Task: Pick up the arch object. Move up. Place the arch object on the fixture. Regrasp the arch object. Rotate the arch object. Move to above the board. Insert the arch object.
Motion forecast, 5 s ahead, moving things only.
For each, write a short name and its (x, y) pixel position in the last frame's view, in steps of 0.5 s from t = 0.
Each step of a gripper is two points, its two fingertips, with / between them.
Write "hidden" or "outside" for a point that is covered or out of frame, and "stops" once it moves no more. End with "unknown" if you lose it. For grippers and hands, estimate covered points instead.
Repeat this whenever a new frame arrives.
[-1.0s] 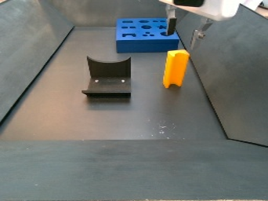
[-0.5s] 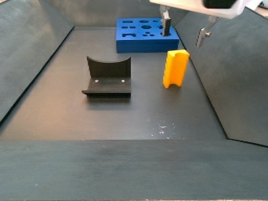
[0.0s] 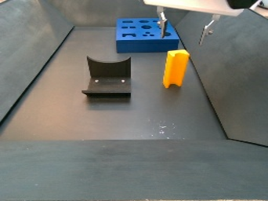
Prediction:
orange arch block: (176, 68) (176, 68) (176, 68) (176, 68) (176, 68) (173, 60) (170, 45) (169, 27) (170, 7) hidden hidden
gripper: (164, 37)/(197, 44) (164, 39)/(197, 42) (164, 46)/(196, 47) (162, 58)/(192, 59) (167, 65)/(185, 67) (164, 57)/(178, 58) (161, 42)/(175, 43) (160, 23)/(176, 25) (161, 0)/(179, 2) outside outside

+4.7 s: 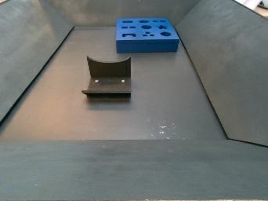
orange arch block: hidden hidden hidden hidden hidden (136, 0) (130, 3) (125, 10) (126, 16) (127, 19) (129, 22)
gripper: outside outside outside outside outside outside outside (119, 9)/(129, 10) (122, 13)/(132, 14) (121, 17)/(131, 18) (123, 18)/(133, 18)

